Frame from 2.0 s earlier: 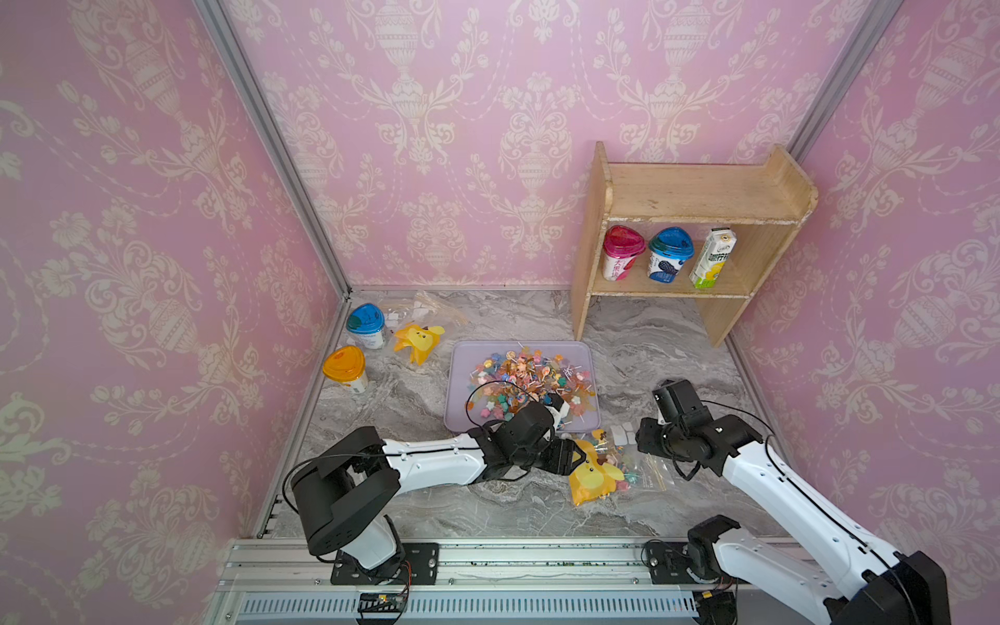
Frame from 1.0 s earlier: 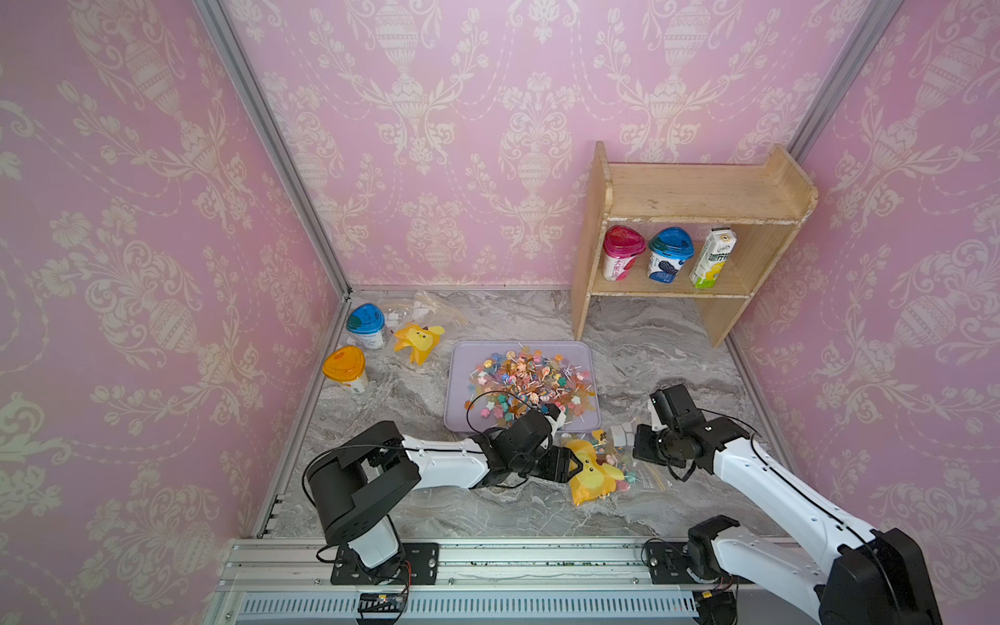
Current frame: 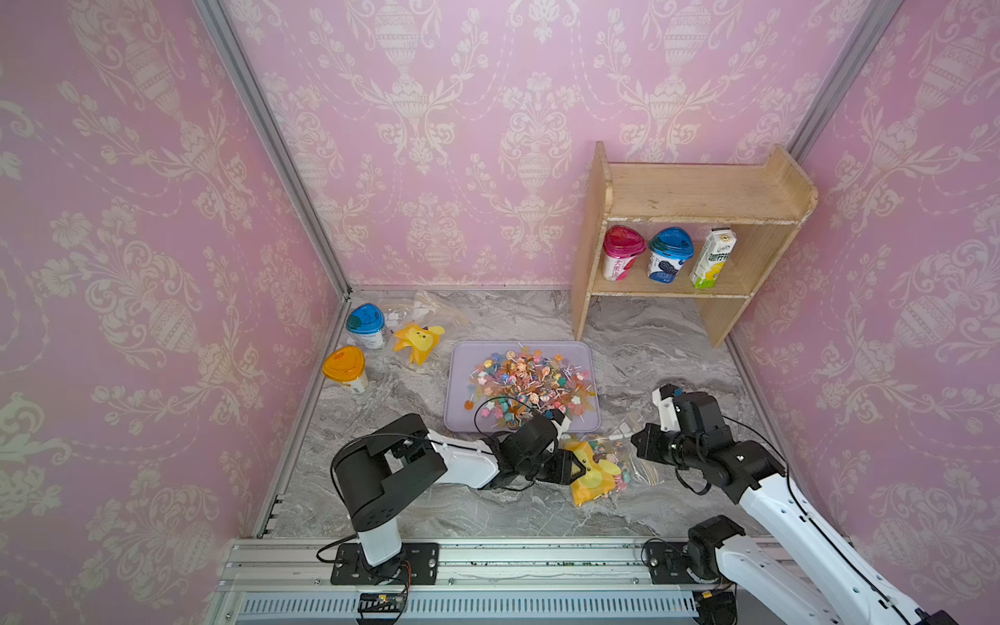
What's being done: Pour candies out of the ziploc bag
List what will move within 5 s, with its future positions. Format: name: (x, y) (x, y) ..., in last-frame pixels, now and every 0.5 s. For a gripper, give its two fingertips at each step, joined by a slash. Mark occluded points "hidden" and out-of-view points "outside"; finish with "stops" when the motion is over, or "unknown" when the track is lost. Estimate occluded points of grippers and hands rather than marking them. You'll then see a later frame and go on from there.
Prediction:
clear ziploc bag with yellow print: (612, 466) (608, 466) (591, 446) (573, 425) (547, 404) (521, 386) (508, 378) (504, 372) stops
robot's left gripper: (571, 470)/(585, 472) (579, 467)/(585, 468) (581, 458)/(581, 459) (558, 428)/(559, 428) (521, 404)/(522, 404) (490, 385)/(490, 385) (476, 371)/(477, 371) (473, 362)/(474, 362) (471, 357)/(472, 356) stops
robot's right gripper: (632, 438)/(633, 439) (626, 438)/(627, 438) (621, 429)/(621, 429) (612, 404)/(612, 404) (575, 377)/(575, 377) (543, 361)/(543, 361) (533, 359)/(533, 359) stops

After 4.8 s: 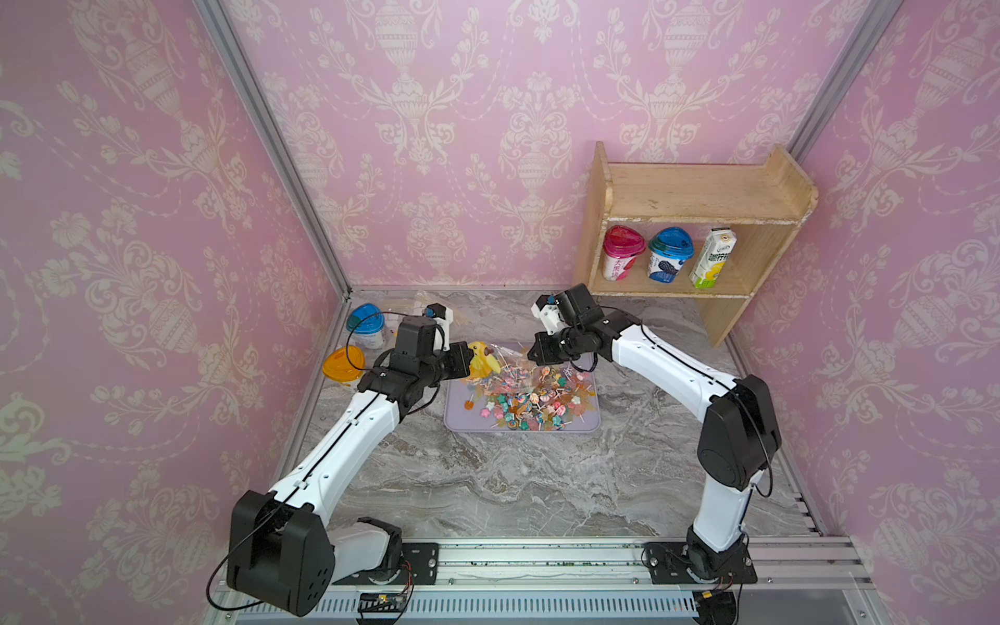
clear ziploc bag with yellow print: (503, 367) (502, 366) (500, 363) (499, 359) (498, 358) (495, 357) (488, 356) (482, 357) (478, 359) (475, 363) (476, 368)
robot's left gripper: (471, 353)/(471, 353) (469, 350)/(470, 350) (469, 346)/(470, 346) (467, 343)/(468, 343) (466, 337)/(467, 337) (464, 336)/(465, 336) (455, 334)/(456, 334) (450, 335)/(451, 335) (448, 336)/(449, 336) (446, 341)/(447, 341) (444, 352)/(449, 352)
robot's right gripper: (529, 356)/(530, 356) (529, 353)/(530, 353) (527, 353)/(528, 353) (526, 348)/(526, 348) (525, 348)/(525, 348) (522, 350)/(522, 350) (512, 356)/(513, 356) (507, 356)/(508, 356) (502, 359)/(502, 359) (497, 364)/(498, 364) (497, 368)/(497, 368)

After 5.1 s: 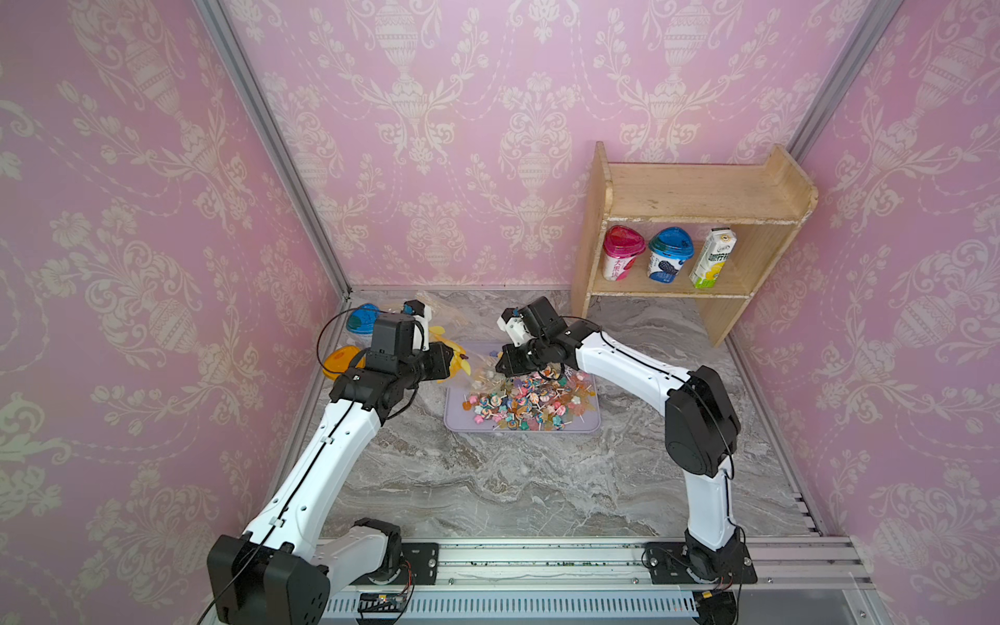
clear ziploc bag with yellow print: (477, 369) (480, 370) (484, 370) (490, 369) (495, 366) (500, 361) (502, 358) (501, 354) (500, 349) (488, 331) (462, 311)
robot's left gripper: (442, 353)/(452, 352) (443, 354)/(459, 352) (462, 355)/(463, 355) (473, 347)/(474, 347) (474, 349)/(474, 349) (474, 348)/(475, 348) (476, 344)/(477, 344) (478, 342)/(478, 342) (479, 340)/(479, 340) (469, 328)/(470, 328) (431, 295)/(432, 295)
robot's right gripper: (497, 368)/(497, 368) (498, 370)/(498, 370) (498, 370)/(499, 369) (503, 369)/(503, 369) (515, 364)/(515, 364) (521, 365)/(524, 364) (540, 363)/(552, 362) (564, 366)/(578, 365) (589, 388)/(608, 387) (600, 398)/(621, 398) (609, 401)/(633, 402)

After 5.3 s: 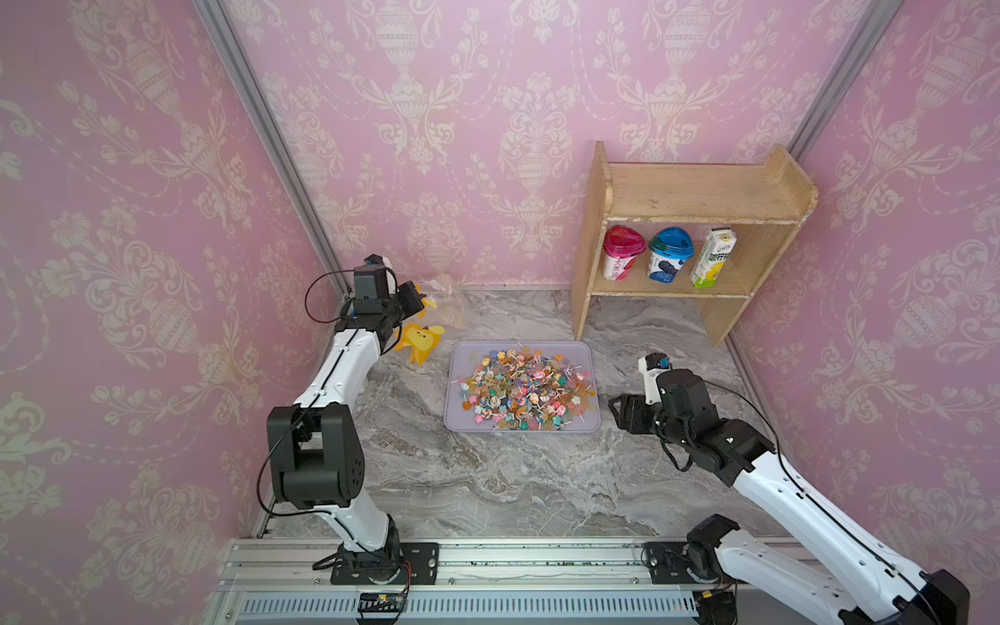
robot's left gripper: (415, 294)/(415, 294) (405, 308)/(406, 308) (400, 326)/(403, 324) (389, 327)/(408, 317) (376, 314)/(403, 300) (404, 344)/(430, 334) (428, 390)/(444, 383) (438, 406)/(450, 401) (446, 407)/(452, 405) (459, 405)/(463, 403) (447, 384)/(469, 377)
robot's right gripper: (609, 403)/(634, 403) (610, 403)/(635, 403) (609, 403)/(634, 404) (609, 403)/(634, 404) (604, 396)/(629, 398) (597, 402)/(621, 403) (597, 406)/(615, 408) (594, 412)/(607, 414) (594, 415)/(604, 417) (601, 415)/(611, 417) (607, 395)/(624, 398)

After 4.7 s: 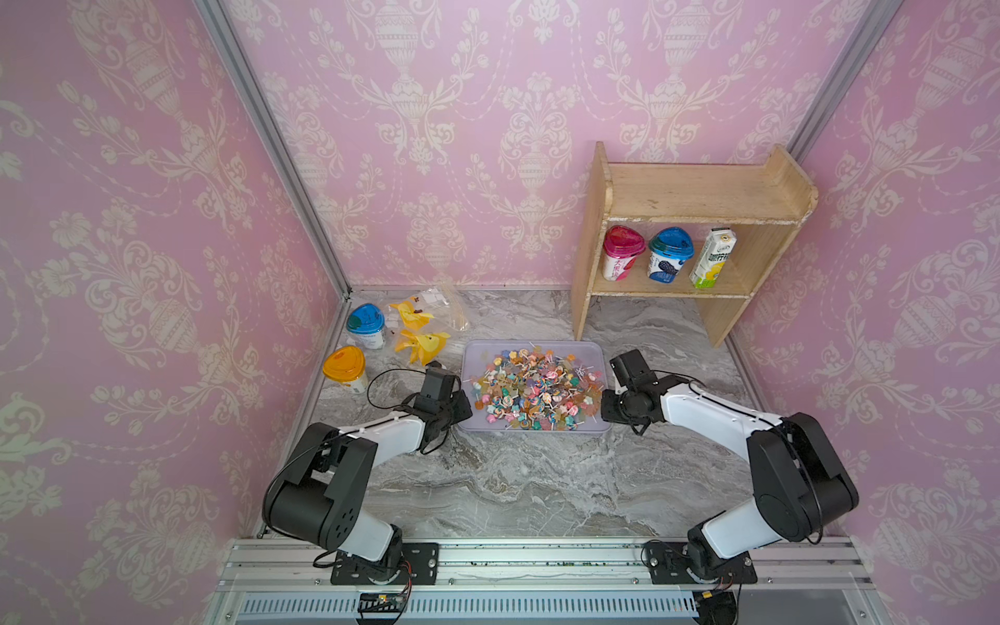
robot's left gripper: (457, 406)/(469, 402) (439, 367)/(467, 362) (417, 352)/(455, 351) (400, 371)/(443, 371) (384, 386)/(428, 383) (372, 401)/(415, 395) (370, 408)/(412, 403) stops
robot's right gripper: (602, 411)/(616, 413) (615, 384)/(633, 387) (653, 374)/(677, 378) (657, 391)/(704, 396) (665, 400)/(713, 406) (662, 418)/(709, 421) stops

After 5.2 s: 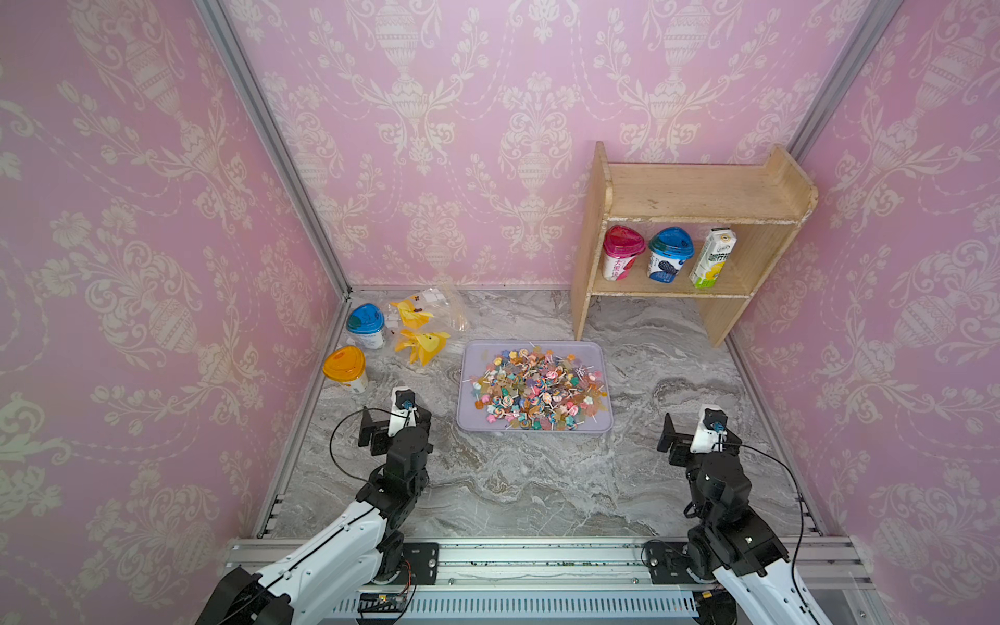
robot's left gripper: (366, 409)/(410, 403) (365, 408)/(408, 402) (364, 408)/(408, 400) (363, 408)/(407, 399) (366, 405)/(410, 398) (363, 404)/(407, 396) (364, 404)/(407, 397) (368, 401)/(410, 395) (370, 393)/(412, 386) stops
robot's right gripper: (668, 415)/(714, 421) (666, 411)/(712, 416) (662, 409)/(708, 412) (659, 409)/(705, 410) (652, 406)/(698, 405) (655, 401)/(701, 401) (651, 398)/(696, 398) (649, 397)/(692, 396) (638, 392)/(679, 389) (637, 385)/(678, 382) (635, 382)/(676, 378)

